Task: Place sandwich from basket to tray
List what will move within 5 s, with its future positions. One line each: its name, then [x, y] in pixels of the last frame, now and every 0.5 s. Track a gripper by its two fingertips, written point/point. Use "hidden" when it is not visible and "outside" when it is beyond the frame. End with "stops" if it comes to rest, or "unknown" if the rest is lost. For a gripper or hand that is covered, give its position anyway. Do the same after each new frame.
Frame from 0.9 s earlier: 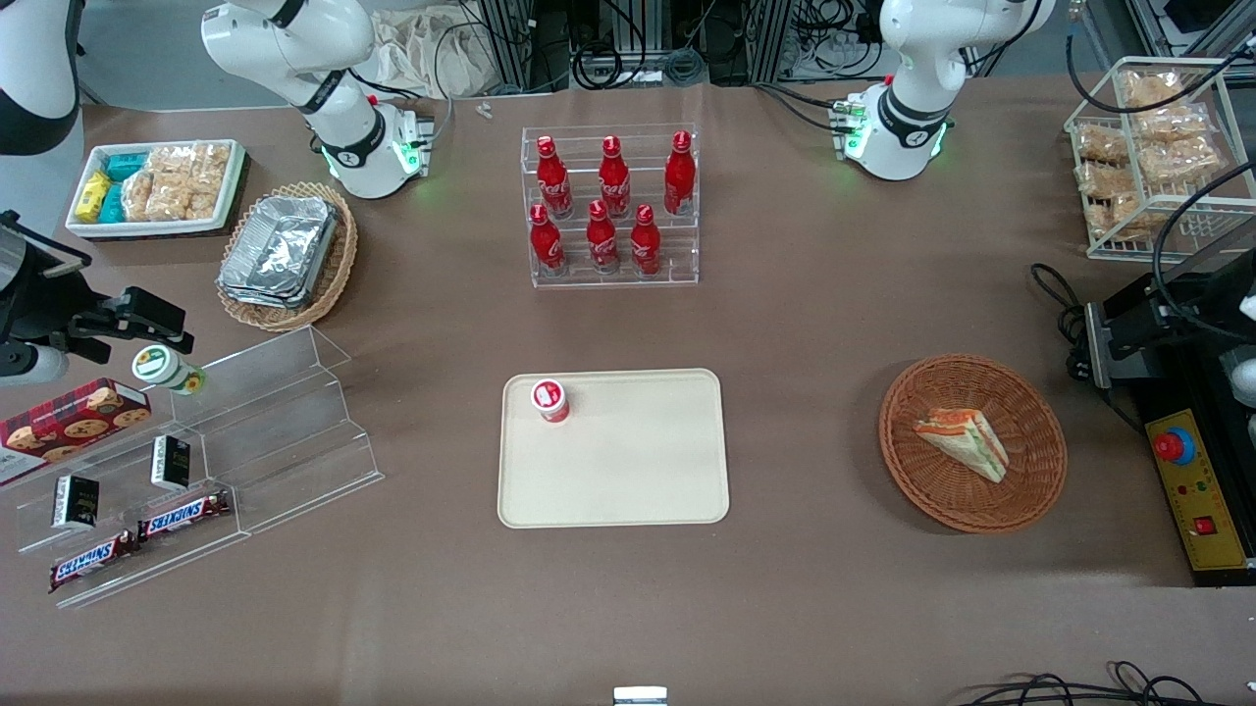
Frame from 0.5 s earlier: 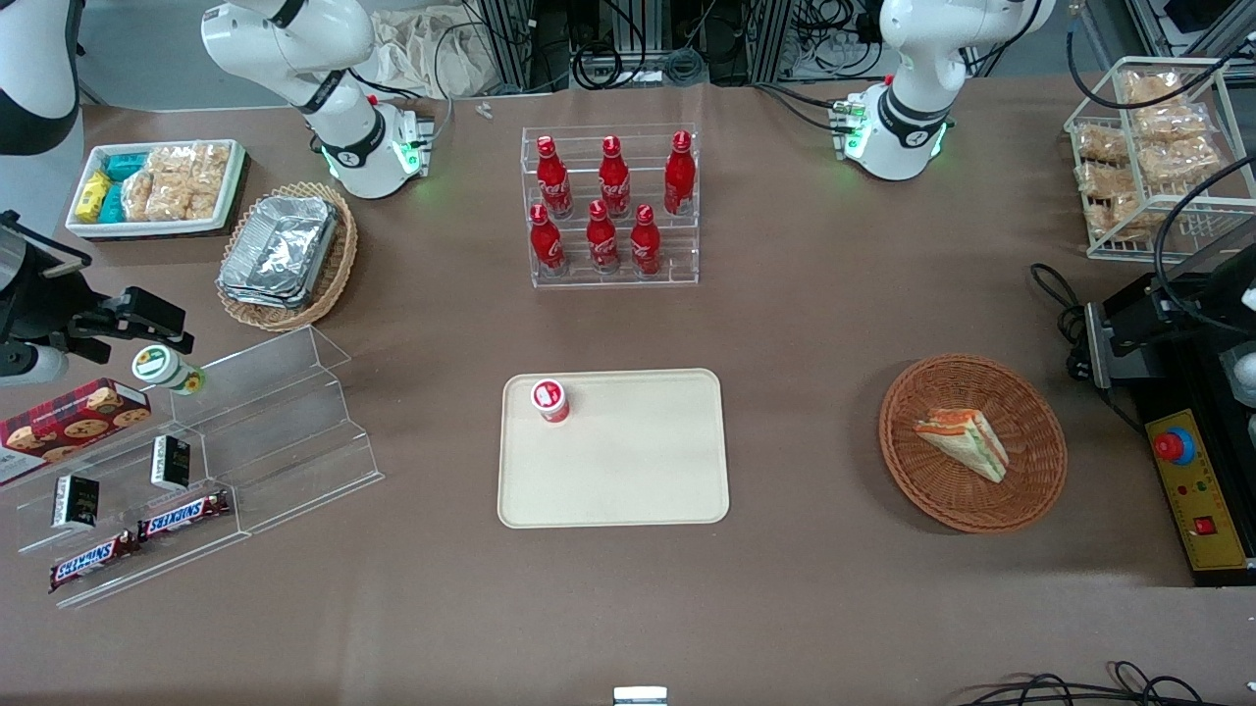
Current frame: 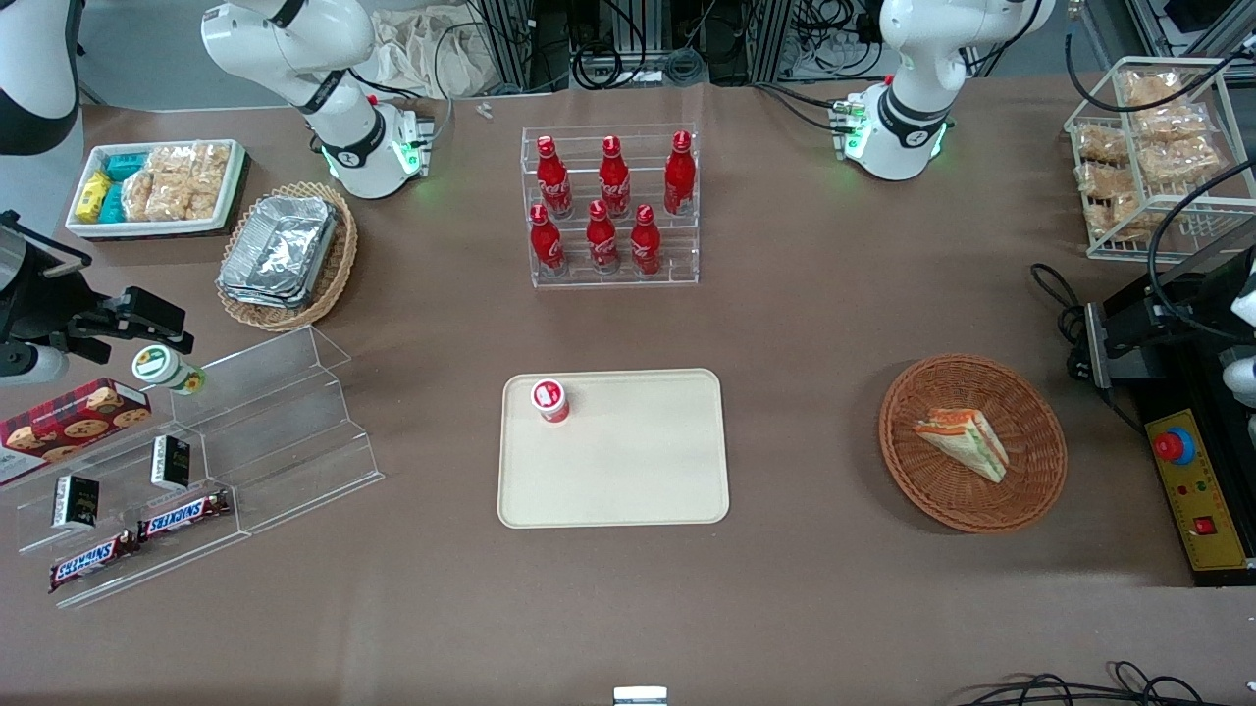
triangular sandwich: [966, 441] [966, 441] [966, 441] [966, 441] [966, 441] [966, 441] [966, 441] [973, 429] [986, 408] [963, 378] [862, 361]
gripper: [1108, 353]/[1193, 350] [1105, 354]/[1190, 352] [1093, 371]/[1175, 369] [1040, 392]/[1110, 388] [1001, 419]/[1052, 394] [975, 446]/[1005, 406] [966, 454]/[991, 411] [966, 448]/[984, 419] [985, 429]/[990, 419] [987, 371]/[993, 362] [863, 356]/[872, 350]

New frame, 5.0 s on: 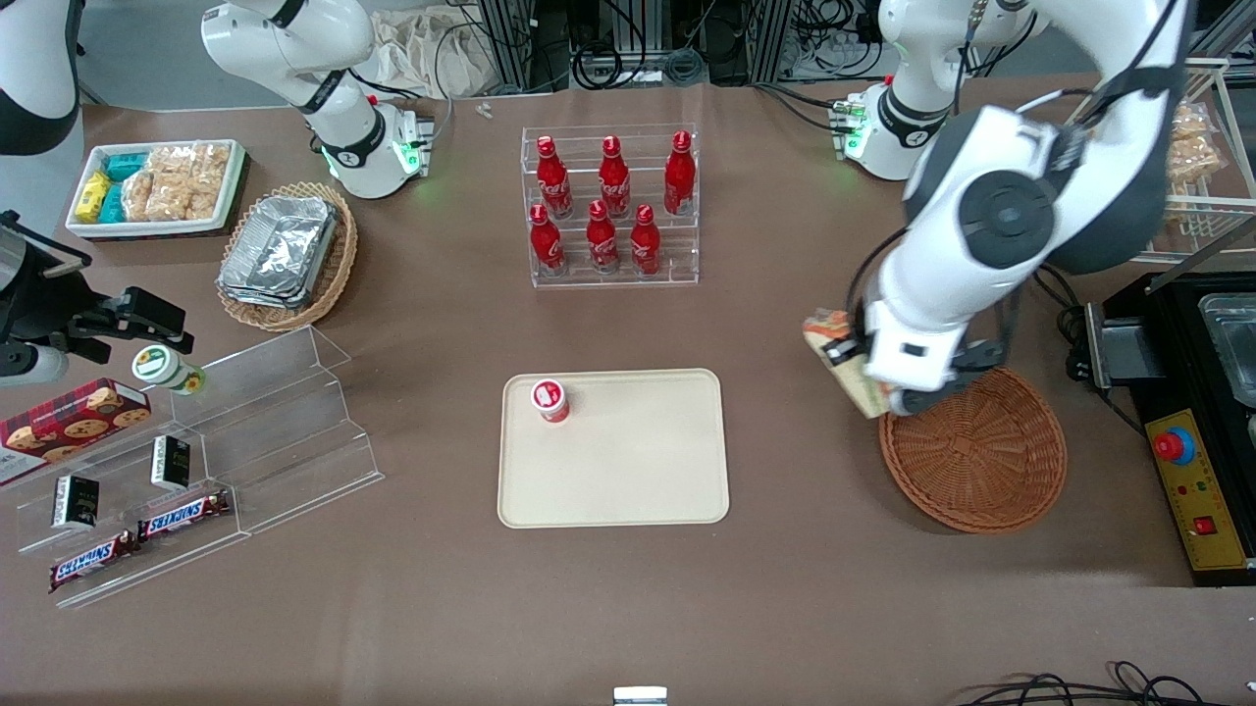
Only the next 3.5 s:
triangular sandwich: [850, 361] [756, 403] [712, 434] [698, 437] stops
gripper: [850, 357]/[859, 352] [744, 378]/[755, 377] [703, 412]/[712, 412] [693, 424]/[701, 424] [683, 424]/[718, 424] [751, 371]/[815, 371] [935, 321]/[1014, 326] [1012, 308]/[1094, 307]

